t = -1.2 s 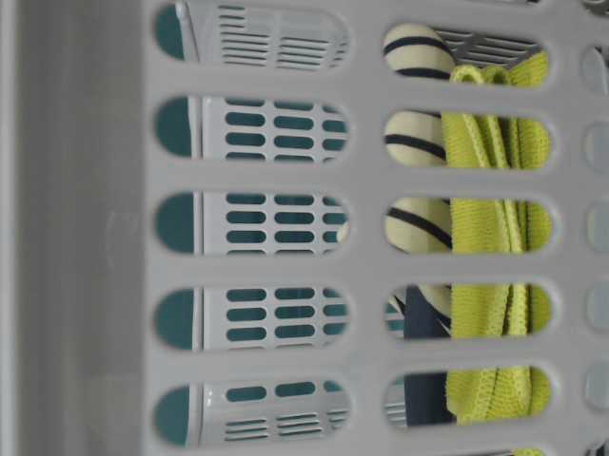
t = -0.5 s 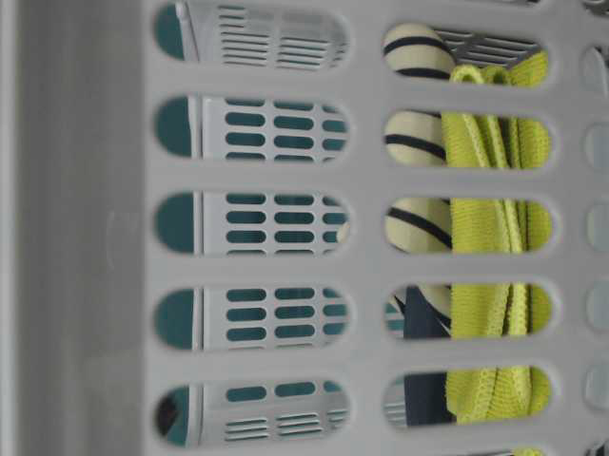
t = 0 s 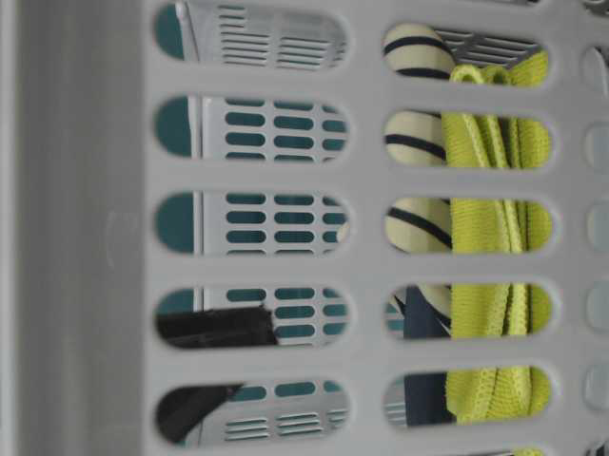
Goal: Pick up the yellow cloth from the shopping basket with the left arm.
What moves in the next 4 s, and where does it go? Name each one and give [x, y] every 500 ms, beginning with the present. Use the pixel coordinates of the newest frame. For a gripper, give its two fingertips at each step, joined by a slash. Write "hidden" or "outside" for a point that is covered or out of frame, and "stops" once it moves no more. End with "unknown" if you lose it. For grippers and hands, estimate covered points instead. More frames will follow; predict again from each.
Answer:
yellow cloth: [498, 255] [498, 255] [496, 264] [358, 254] [157, 228] hidden hidden hidden hidden
black and white gripper: [270, 313]/[265, 367] [455, 245]/[437, 280] [528, 263]/[523, 288] [364, 276]/[362, 288] [128, 266]/[127, 277] outside outside outside outside

